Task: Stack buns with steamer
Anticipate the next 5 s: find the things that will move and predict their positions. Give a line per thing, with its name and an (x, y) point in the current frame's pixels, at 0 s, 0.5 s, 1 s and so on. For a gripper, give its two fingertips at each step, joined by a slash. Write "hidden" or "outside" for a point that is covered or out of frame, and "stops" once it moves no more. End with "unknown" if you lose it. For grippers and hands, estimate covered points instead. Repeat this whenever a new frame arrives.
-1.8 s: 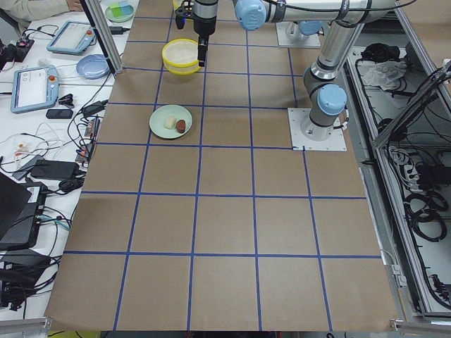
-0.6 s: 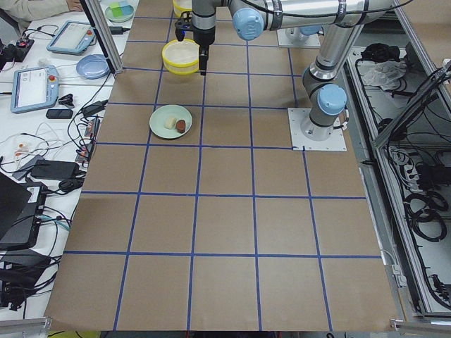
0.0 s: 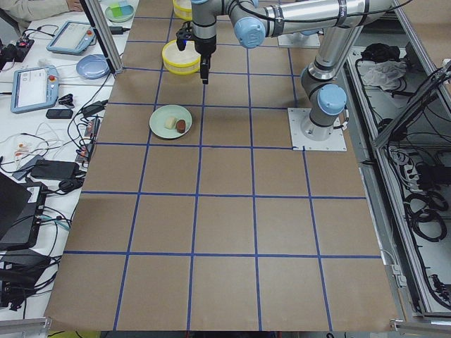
pale yellow bun: (171, 123) (171, 123) (171, 123) (170, 122) (169, 122) (169, 122) (162, 108) (162, 85) (174, 63) (182, 53) (186, 58)
robot's left gripper: (206, 84)/(208, 69) (189, 96)/(194, 81) (174, 113)/(182, 100) (165, 119)/(175, 106) (166, 126)/(176, 113) (167, 126)/(173, 118) (159, 114)/(161, 111) (151, 78)/(151, 75) (164, 51)/(164, 49) (182, 54)/(182, 52) (184, 54)/(182, 43)

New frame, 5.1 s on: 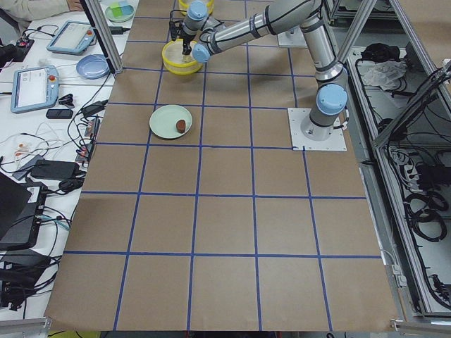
brown bun: (181, 126) (181, 126) (181, 126) (181, 126) (181, 126) (181, 126) (178, 123) (173, 119) (168, 114) (166, 91) (167, 62)
yellow steamer tier: (195, 5) (192, 2) (187, 11) (182, 27) (180, 39) (181, 45) stops
robot's left gripper: (183, 54)/(181, 40) (170, 58)/(169, 41) (172, 86)/(175, 70) (181, 117)/(186, 102) (174, 126)/(180, 112) (175, 131)/(180, 117) (178, 133)/(182, 121) (177, 128)/(178, 125) (165, 119)/(165, 116) (159, 94)/(159, 91) (158, 59)/(158, 57)
robot's right gripper: outside outside outside (184, 19)/(185, 18) (184, 30)/(185, 29) (186, 33)/(187, 32) (188, 34)/(188, 34) (188, 35)/(188, 34) (187, 35)/(188, 34) (186, 36)/(189, 30) (190, 23)/(194, 13)

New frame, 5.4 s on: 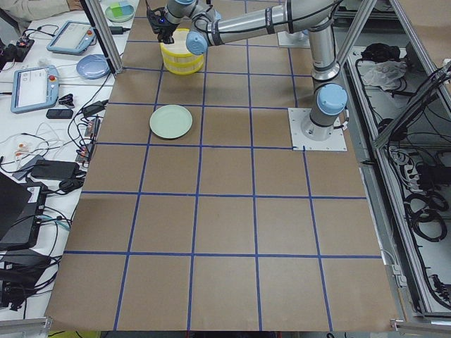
robot's left gripper: (160, 43)/(159, 40) (169, 38)/(167, 36) (173, 41)/(172, 38) (174, 41)/(169, 26) (167, 50)/(165, 32) (174, 62)/(176, 44) (192, 59)/(197, 43) (208, 62)/(212, 48) (212, 67)/(216, 54) stops
robot's right gripper: (208, 6)/outside outside outside outside outside outside outside outside stops

